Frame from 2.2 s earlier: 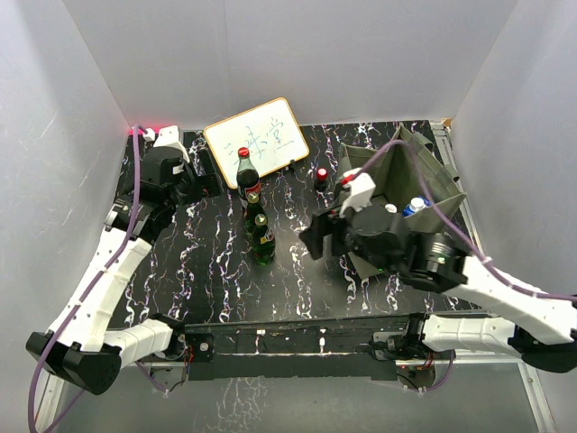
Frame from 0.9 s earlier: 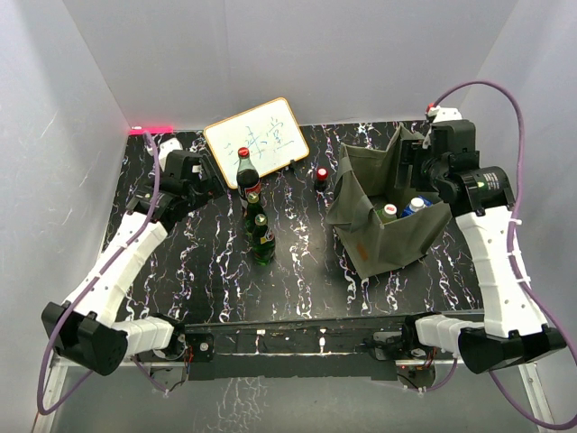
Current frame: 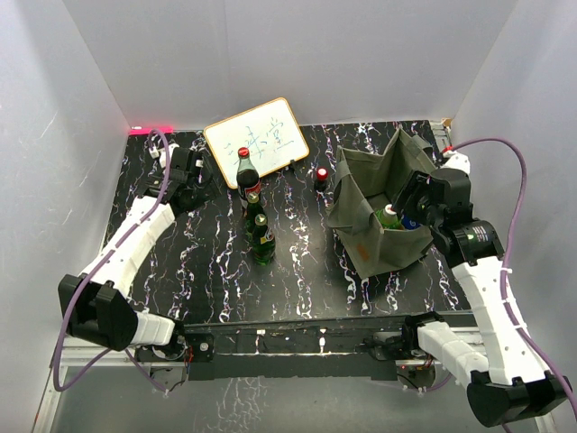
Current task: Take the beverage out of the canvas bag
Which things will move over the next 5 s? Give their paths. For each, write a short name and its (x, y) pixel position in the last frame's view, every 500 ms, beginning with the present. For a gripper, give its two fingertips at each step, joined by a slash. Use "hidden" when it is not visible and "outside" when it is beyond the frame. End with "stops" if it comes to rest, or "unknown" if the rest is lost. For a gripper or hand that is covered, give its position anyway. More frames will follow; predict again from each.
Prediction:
pineapple juice carton: (404, 225) (404, 225) (405, 225) (406, 225) (408, 226) (408, 227) (408, 227) (408, 227) (409, 224) (411, 209) (413, 194)
robot's left gripper: (180, 210)/(210, 195) (183, 212)/(212, 197) (181, 208)/(209, 192) (174, 209)/(201, 193) (169, 203)/(197, 189) (164, 203)/(192, 189) (163, 202)/(192, 188) (165, 201)/(193, 187) (171, 202)/(198, 185) (176, 201)/(202, 182) (190, 199)/(210, 177)
robot's right gripper: (395, 199)/(416, 207) (396, 194)/(419, 200) (403, 195)/(427, 202) (409, 195)/(436, 205) (412, 204)/(441, 216) (411, 210)/(442, 230) (409, 213)/(434, 233) (414, 216)/(431, 230) (416, 215)/(435, 228) (414, 187)/(434, 199) (424, 169)/(446, 182)

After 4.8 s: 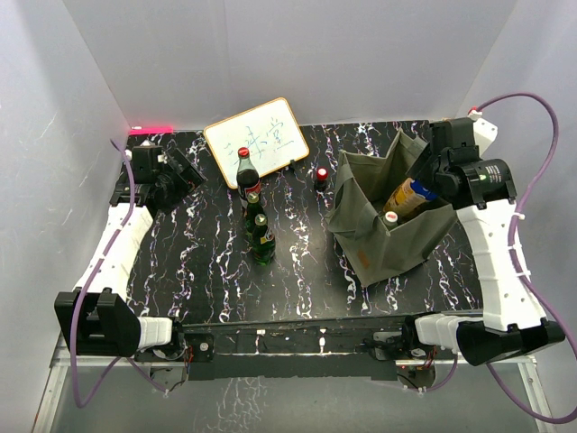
pineapple juice carton: (411, 197) (415, 191) (415, 169) (387, 157) (352, 142) (329, 144) (308, 164) (289, 181) (283, 182) stops
robot's left gripper: (182, 200)/(205, 179) (196, 198)/(214, 176) (203, 200)/(220, 177) (204, 201)/(222, 179) (197, 205)/(217, 184) (188, 207)/(211, 187) (184, 203)/(208, 183) stops
robot's right gripper: (420, 173)/(441, 186) (426, 168)/(448, 182) (434, 149)/(454, 166) (416, 140)/(434, 155) (371, 112)/(387, 122) (319, 132)/(336, 137) (294, 156)/(313, 151) (278, 164)/(296, 158) (270, 168)/(287, 161) (261, 163)/(286, 154) (255, 135)/(289, 125)

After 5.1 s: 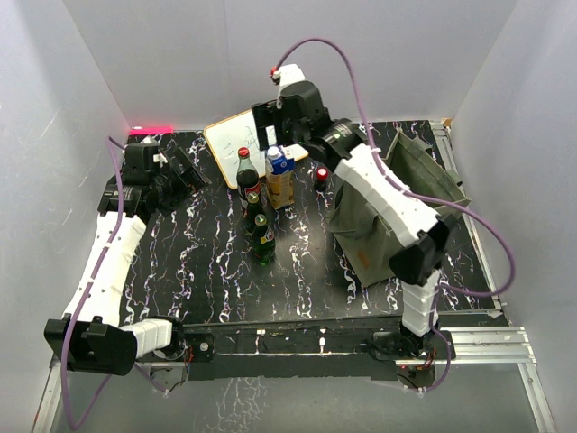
orange drink bottle with green label: hidden hidden (383, 234) (383, 234) (383, 234) (383, 234) hidden hidden (393, 227) (396, 194) (399, 173)
robot's left gripper: (185, 201)/(209, 182) (187, 208)/(211, 188) (186, 213)/(210, 193) (186, 219)/(210, 200) (184, 221)/(210, 204) (182, 225)/(209, 209) (181, 225)/(209, 210) (179, 220)/(206, 205) (187, 216)/(212, 198) (190, 219)/(212, 198) (192, 215)/(212, 193)
robot's right gripper: (260, 134)/(294, 124) (321, 138)/(363, 130) (381, 181)/(426, 181) (387, 192)/(427, 194) (379, 218)/(416, 223) (376, 215)/(412, 221) (377, 219)/(407, 222) (377, 228)/(396, 231) (390, 216)/(412, 222) (402, 171)/(426, 177) (404, 153)/(429, 160)

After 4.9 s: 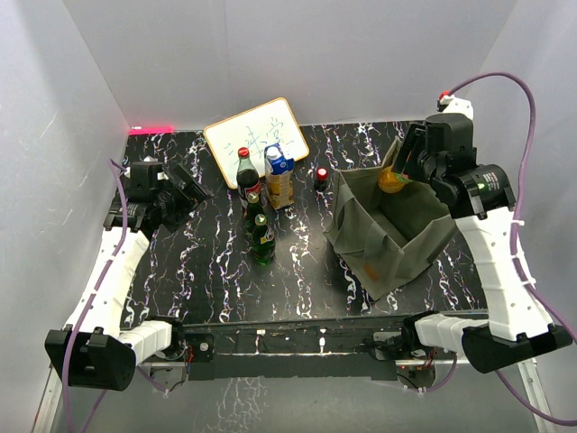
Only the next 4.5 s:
orange drink bottle with green label: (398, 175) (398, 171) (350, 191) (306, 234) (306, 220) (291, 203) (287, 200) stops
robot's left gripper: (190, 216)/(211, 194) (193, 216)/(214, 194) (196, 217)/(217, 196) (195, 216)/(216, 195) (194, 217)/(215, 195) (189, 214)/(212, 194) (189, 205)/(213, 187) (203, 171)/(230, 158) (220, 127)/(249, 122) (165, 125)/(200, 121)
robot's right gripper: (399, 159)/(424, 165) (416, 160)/(440, 169) (374, 171)/(393, 168) (301, 227)/(318, 220) (296, 206)/(316, 199) (283, 194)/(302, 188) (281, 194)/(299, 188) (274, 182)/(305, 172) (338, 140)/(381, 133) (430, 147)/(463, 160)

